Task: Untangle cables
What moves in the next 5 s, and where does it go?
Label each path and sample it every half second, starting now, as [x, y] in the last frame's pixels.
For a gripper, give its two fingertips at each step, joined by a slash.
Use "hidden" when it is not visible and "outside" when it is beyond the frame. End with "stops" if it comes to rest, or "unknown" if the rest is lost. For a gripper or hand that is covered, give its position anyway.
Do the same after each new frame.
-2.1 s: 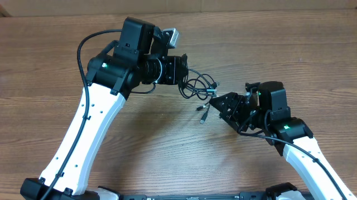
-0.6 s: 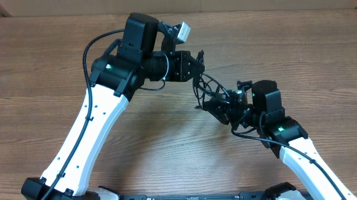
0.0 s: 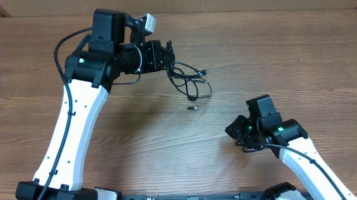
tangled black cables: [185, 78] [191, 83] [194, 83] [195, 83] [195, 83] [196, 81] [197, 90] [191, 96] [182, 99] [175, 101] [171, 104]
robot's left gripper: [173, 57]/[174, 57] [180, 63]/[180, 63] [193, 68]/[193, 68] [192, 69]/[192, 69] [192, 69]/[192, 69] [196, 69]/[196, 69] [195, 71]/[195, 71] [171, 79]/[171, 79] [152, 76]/[153, 76] [157, 76]/[157, 76] [174, 87]/[174, 87]
robot's right gripper: [228, 131]/[235, 136] [195, 103]/[204, 102] [191, 102]/[196, 100] [191, 102]/[198, 100] [193, 94]/[200, 91] [194, 92]/[200, 90] [196, 99]/[197, 99] [233, 116]/[233, 116] [237, 109]/[257, 121] [207, 96]/[229, 101] [189, 97]/[204, 91]

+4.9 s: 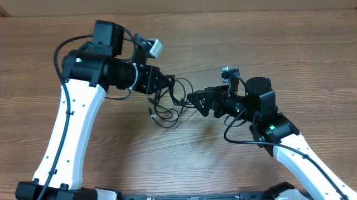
tangled black cables: [170, 102] [175, 106] [177, 109] [178, 109] [181, 106] [181, 104] [179, 103] stops
robot's left gripper: [170, 84]/[170, 84] [179, 89]/[180, 89] [184, 91]/[184, 91] [184, 93]/[185, 93] [191, 100]/[197, 105] [185, 94]/[191, 98] [186, 92]/[194, 96] [189, 92]/[196, 96] [186, 92]/[194, 97] [179, 88]/[191, 96] [181, 88]/[194, 96]
robot's right gripper: [189, 96]/[204, 90] [185, 110]/[196, 100] [185, 117]/[186, 98] [184, 115]/[186, 97] [184, 109]/[187, 92] [184, 107]/[187, 91] [184, 103]/[188, 88] [185, 99]/[188, 87] stops

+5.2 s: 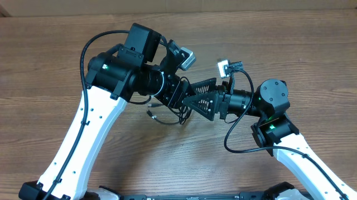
tangled black cables: [178, 106] [180, 106] [179, 105] [159, 98] [138, 92] [128, 99] [127, 116] stops
robot's left gripper: [183, 89]/[195, 98] [185, 99]/[190, 101] [186, 97]/[186, 97] [171, 88]/[171, 88] [154, 84]/[154, 84] [134, 76]/[147, 78] [133, 82]/[152, 84] [98, 95]/[118, 90] [85, 127]/[101, 116] [92, 145]/[108, 133] [103, 143]/[103, 142]
robot's right gripper: [185, 99]/[188, 87] [185, 99]/[188, 87] [185, 98]/[188, 86] [194, 95]/[208, 99] [202, 94]/[216, 99] [214, 107]/[233, 115] [214, 106]/[237, 113] [213, 110]/[237, 114] stops

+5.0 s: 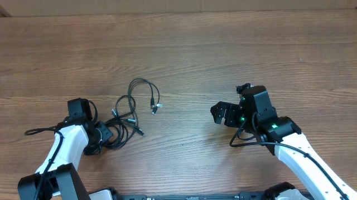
tangled black cables: [126, 118] [146, 91] [181, 107] [185, 108] [186, 104] [188, 99] [190, 98] [192, 99] [192, 101] [191, 104] [190, 104]
robot's left gripper: [103, 142]/[103, 142] [131, 94]/[131, 94] [163, 102]/[163, 102] [173, 101]/[174, 101] [170, 96]/[170, 96] [167, 94]/[168, 93] [174, 94]/[175, 94] [179, 98]/[179, 98] [173, 97]/[182, 95] [168, 96]/[177, 94] [170, 96]/[176, 95]
robot's right gripper: [213, 110]/[237, 114] [212, 105]/[235, 109] [200, 105]/[220, 99] [191, 110]/[201, 101] [196, 104]/[209, 102] [190, 109]/[200, 115] [190, 107]/[200, 114] [188, 99]/[194, 103] [195, 107]/[195, 107] [190, 100]/[190, 100] [187, 100]/[187, 100]

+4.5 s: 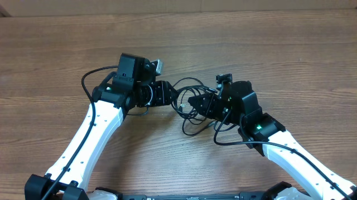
tangled black cables: [191, 104] [190, 104] [190, 103] [192, 102] [190, 104] [190, 105] [185, 106] [180, 108] [189, 99] [184, 96] [184, 97]
robot's left gripper: [168, 96]/[177, 94] [170, 96]/[176, 95] [171, 96]/[175, 96] [170, 100]/[176, 99] [172, 99]/[174, 99] [173, 89]/[173, 89] [164, 88]/[169, 86] [167, 98]/[174, 96] [172, 105]/[179, 104] [164, 105]/[172, 103] [162, 100]/[169, 99]
robot's right gripper: [190, 100]/[190, 100] [187, 100]/[187, 100] [186, 99]/[186, 99] [186, 91]/[186, 91] [186, 99]/[186, 99] [201, 122]/[201, 122] [214, 121]/[214, 121] [185, 101]/[185, 101] [190, 89]/[190, 89] [188, 86]/[188, 86] [187, 87]/[187, 87]

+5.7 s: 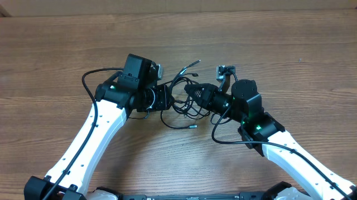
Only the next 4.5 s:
tangled black cables: [185, 97] [184, 97] [186, 98] [186, 98] [187, 98] [189, 97] [189, 97] [189, 100] [189, 106] [186, 99]
robot's left gripper: [166, 102]/[173, 101] [164, 102]/[172, 100] [170, 103]/[172, 102] [170, 103]/[173, 102] [170, 103]/[174, 103] [175, 99]/[178, 98] [178, 102]/[183, 101] [179, 101]/[179, 101] [163, 92]/[163, 92] [168, 104]/[177, 101]
robot's right gripper: [187, 88]/[187, 88] [187, 88]/[187, 88] [186, 88]/[186, 88] [186, 88]/[186, 88] [186, 89]/[186, 89] [186, 88]/[186, 88] [186, 88]/[186, 88] [186, 88]/[186, 88] [189, 100]/[189, 100] [184, 85]/[184, 85]

